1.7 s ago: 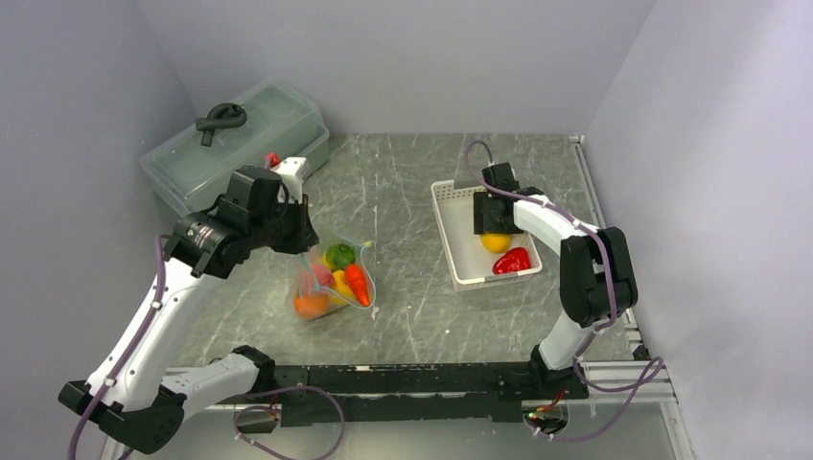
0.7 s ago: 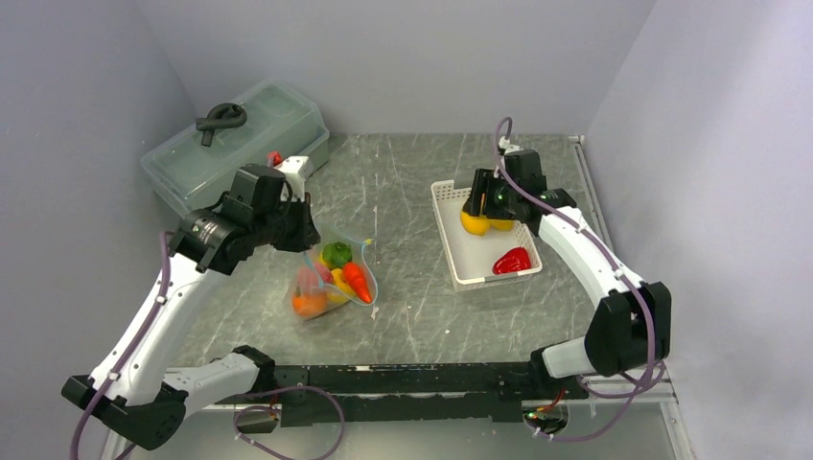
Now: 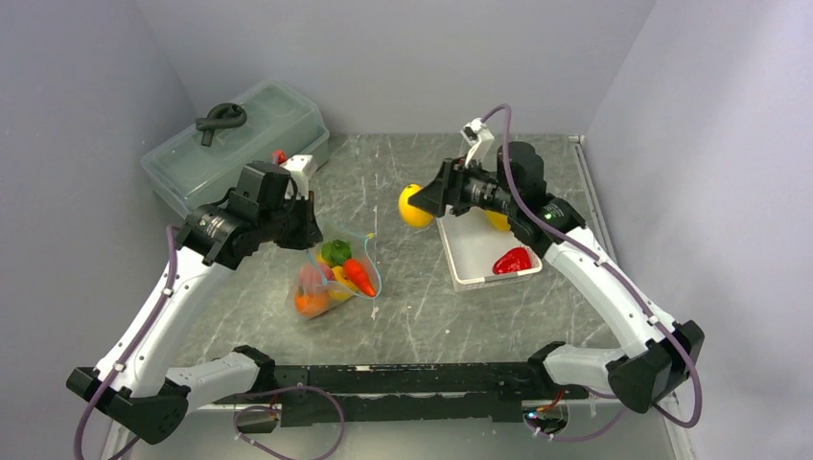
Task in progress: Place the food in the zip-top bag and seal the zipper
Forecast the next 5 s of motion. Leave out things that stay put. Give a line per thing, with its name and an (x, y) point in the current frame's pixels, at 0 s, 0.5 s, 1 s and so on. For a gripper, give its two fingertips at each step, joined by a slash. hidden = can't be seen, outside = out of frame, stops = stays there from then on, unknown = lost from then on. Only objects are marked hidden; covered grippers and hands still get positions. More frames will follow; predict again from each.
clear zip-top bag: (335, 272) (335, 272) (335, 272) (337, 272) (337, 271) (336, 270) (336, 269) (336, 269) (346, 261) (359, 244) (361, 265)
round yellow lemon: (415, 206) (390, 225) (365, 244) (347, 258) (342, 263) (340, 266) (340, 267) (340, 267) (351, 266) (366, 266) (364, 284)
orange-red carrot: (360, 277) (360, 277) (360, 277) (361, 275) (364, 269) (366, 267) (367, 268) (367, 268) (372, 258) (377, 241) (374, 259)
orange fruit: (313, 302) (313, 302) (313, 302) (314, 302) (313, 302) (312, 302) (311, 301) (309, 299) (332, 295) (364, 285) (337, 297)
pink peach: (315, 278) (315, 278) (315, 278) (316, 278) (314, 278) (312, 278) (312, 276) (311, 275) (324, 271) (343, 262) (335, 272)
green vegetable: (335, 253) (335, 253) (335, 253) (334, 251) (332, 251) (332, 250) (333, 249) (333, 250) (347, 243) (367, 223) hidden
yellow banana-like fruit: (339, 283) (339, 283) (339, 283) (340, 283) (340, 282) (339, 282) (337, 281) (335, 281) (347, 270) (363, 251) (356, 263)
robot's left gripper: (322, 237)/(322, 237) (322, 237)/(322, 237) (322, 237)/(322, 237) (323, 237)/(323, 237) (324, 238)/(324, 238) (324, 238)/(324, 238) (326, 236)/(326, 236) (326, 236)/(326, 236) (323, 238)/(323, 238) (328, 234)/(328, 234) (343, 264)/(343, 264)
robot's right gripper: (411, 198)/(427, 193) (372, 218)/(384, 209) (342, 244)/(355, 234) (338, 250)/(355, 241) (335, 248)/(357, 234) (345, 239)/(365, 225) (369, 256)/(383, 249) (375, 266)/(382, 263) (385, 256)/(385, 255) (386, 219)/(386, 219) (402, 252)/(402, 252)

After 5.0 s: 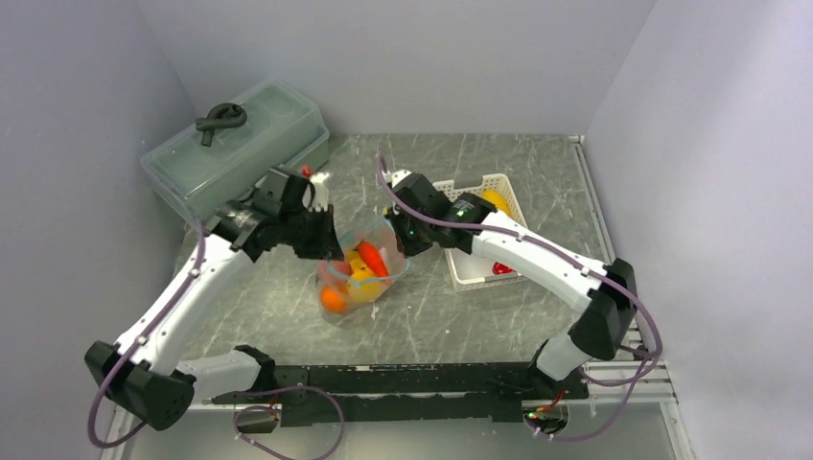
clear zip-top bag: (361, 267) (365, 258) (359, 267) (352, 275) (348, 274) (344, 273) (347, 273) (345, 274) stops
round yellow lemon: (363, 286) (370, 282) (359, 293) (345, 303) (339, 301) (334, 299) (339, 301) (337, 302) stops
orange-red carrot: (373, 260) (378, 252) (373, 264) (365, 278) (363, 281) (361, 284) (366, 285) (364, 285) stops
orange fruit: (334, 299) (352, 295) (337, 302) (320, 307) (316, 300) (314, 294) (319, 298) (316, 299) stops
green vegetable: hidden (363, 236) (358, 247) (354, 256) stops
robot's left gripper: (343, 257)/(343, 257) (339, 248)/(339, 248) (343, 247)/(343, 247) (342, 244)/(342, 244) (338, 243)/(338, 243) (338, 242)/(338, 242) (337, 242)/(337, 242) stops
robot's right gripper: (401, 247)/(401, 247) (399, 233)/(400, 232) (403, 239)/(403, 239) (405, 220)/(413, 216) (440, 194)/(453, 191) (470, 191)/(490, 189) (474, 204)/(504, 203) (476, 216)/(506, 214) (478, 207)/(509, 205) (482, 212)/(509, 209) (487, 213)/(507, 210)

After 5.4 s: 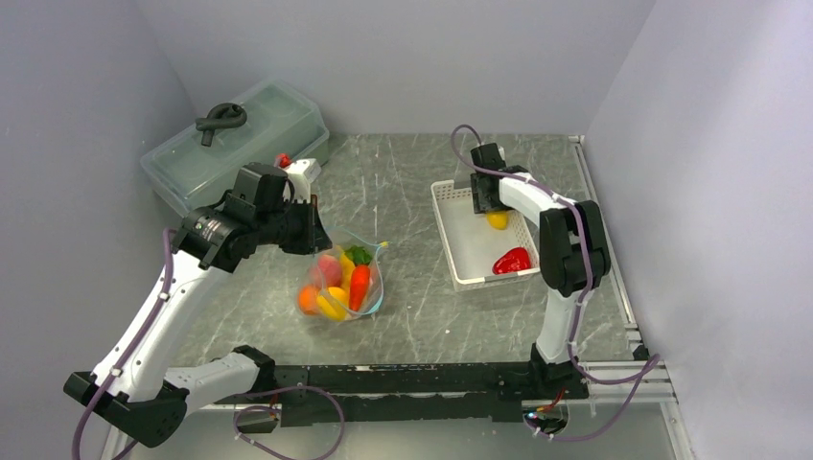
clear zip-top bag: (340, 276) (341, 274) (345, 268) stops
round yellow lemon: (332, 302) (331, 300) (336, 294) (341, 290) (343, 291) (344, 291) (348, 289) (349, 289) (342, 291) (336, 293) (342, 296)
oblong yellow mango: (495, 211) (489, 192) (462, 187) (415, 219) (386, 239) (365, 254) (364, 249) (362, 247) stops
orange-red carrot: (360, 287) (359, 285) (362, 279) stops
robot's left gripper: (331, 244)/(331, 244) (332, 243)/(332, 243) (334, 235)/(334, 235) stops
robot's right gripper: (487, 211)/(507, 208) (480, 188)/(501, 189) (456, 189)/(476, 189) (410, 226)/(424, 218) (381, 246)/(391, 234) (359, 265)/(371, 254) (360, 257)/(377, 247) (351, 251)/(376, 238) (356, 245)/(388, 228) (394, 222)/(433, 209) (446, 222)/(486, 225)

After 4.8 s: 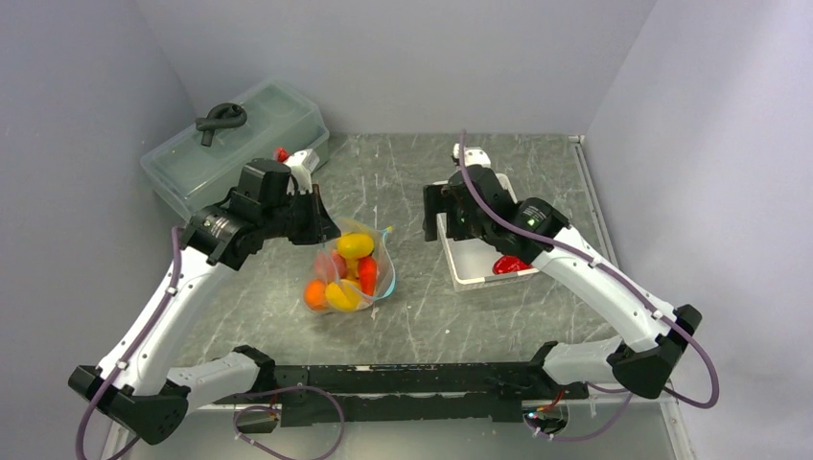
red bell pepper: (512, 262) (512, 262) (512, 262) (512, 262) (513, 262) (518, 264) (524, 267) (526, 266) (511, 268) (495, 258) (490, 226)
robot's right gripper: (427, 224)/(468, 219) (471, 230)/(510, 241) (490, 241)/(525, 255) (493, 245)/(525, 260) (493, 250)/(525, 263) (498, 252)/(531, 262) (509, 255)/(538, 262) (526, 260)/(531, 261) (511, 260)/(516, 261) (495, 250)/(502, 252) (495, 221)/(502, 223)

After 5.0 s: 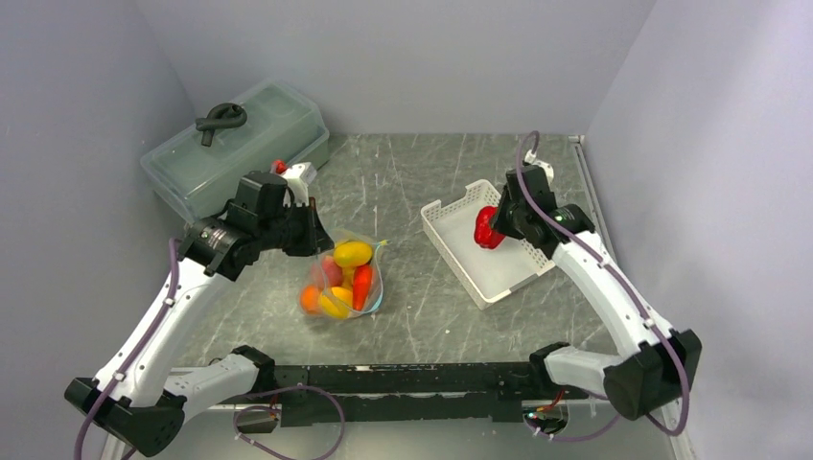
clear zip-top bag: (343, 274) (343, 274) (343, 274) (343, 273) (343, 271) (343, 271) (339, 273) (346, 271) (342, 273) (349, 282) (352, 292)
oblong yellow mango: (353, 254) (353, 254) (353, 253) (353, 253) (353, 250) (353, 250) (351, 247) (352, 245) (357, 252) (368, 261) (378, 271)
red bell pepper: (490, 227) (473, 201) (436, 207) (399, 215) (358, 248) (358, 262) (351, 267) (350, 271) (338, 276) (342, 284) (343, 292)
orange-red carrot: (362, 286) (363, 286) (363, 285) (363, 285) (363, 282) (363, 282) (358, 288) (367, 281) (363, 288) (364, 301) (360, 317)
robot's left gripper: (333, 244)/(333, 244) (333, 243)/(333, 243) (333, 243)/(333, 243) (333, 240)/(333, 240) (335, 237)/(335, 237) (335, 237)/(335, 237) (337, 238)/(337, 238) (337, 238)/(337, 238) (337, 240)/(337, 240) (344, 247)/(344, 247) (350, 256)/(350, 256)
robot's right gripper: (495, 222)/(502, 224) (480, 197)/(487, 198) (449, 194)/(455, 192) (410, 210)/(415, 206) (368, 243)/(372, 237) (365, 259)/(370, 254) (356, 265)/(361, 260) (345, 263)/(364, 246) (367, 248)/(389, 224) (400, 269)/(415, 235) (408, 303)/(411, 261)

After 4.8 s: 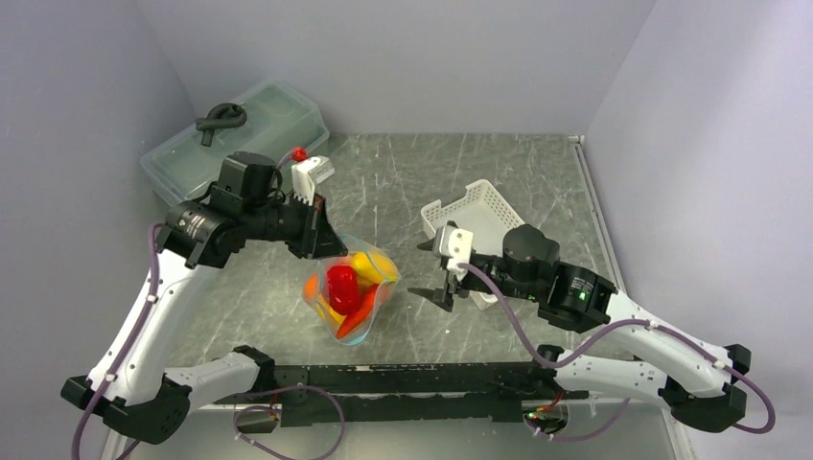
clear zip-top bag: (351, 288) (354, 298) (356, 299) (358, 297) (367, 305) (374, 321) (377, 326) (372, 322) (364, 319) stops
round yellow lemon: (334, 308) (334, 314) (334, 314) (337, 312) (378, 325) (416, 331) (416, 340) (406, 342) (396, 338) (393, 335) (393, 331)
oblong yellow mango: (375, 267) (383, 278) (386, 278) (388, 274) (397, 283) (400, 294) (400, 302) (393, 302) (382, 297) (378, 294) (377, 292)
red bell pepper: (342, 288) (346, 297) (349, 299) (353, 298) (357, 307) (362, 323) (360, 326) (348, 319) (337, 313) (333, 310) (332, 309)
orange-red carrot: (360, 313) (361, 323) (361, 325) (367, 324) (380, 328) (391, 334) (384, 338) (371, 335) (360, 330) (355, 327) (356, 325)
green vegetable: hidden hidden hidden hidden (431, 302) hidden (434, 315) (426, 306) (417, 301) (413, 298) (412, 295)
yellow banana-like fruit: hidden hidden hidden hidden (436, 308) hidden (440, 325) (432, 314) (423, 310) (419, 307) (419, 304)
robot's left gripper: (347, 251)/(347, 251) (352, 261)/(352, 261) (355, 259)/(355, 259) (356, 256)/(356, 256) (355, 255)/(356, 256) (344, 252)/(352, 264) (354, 257)/(357, 282) (361, 254)/(363, 278) (361, 257)/(362, 277) (358, 267)/(359, 279) (354, 266)/(355, 274)
robot's right gripper: (408, 287)/(417, 247) (400, 309)/(400, 269) (390, 301)/(389, 275) (390, 287)/(390, 285) (398, 282)/(398, 282) (402, 291)/(402, 290) (394, 294)/(394, 294) (380, 291)/(380, 291) (365, 284)/(366, 284) (359, 280)/(360, 280) (359, 280)/(359, 280)

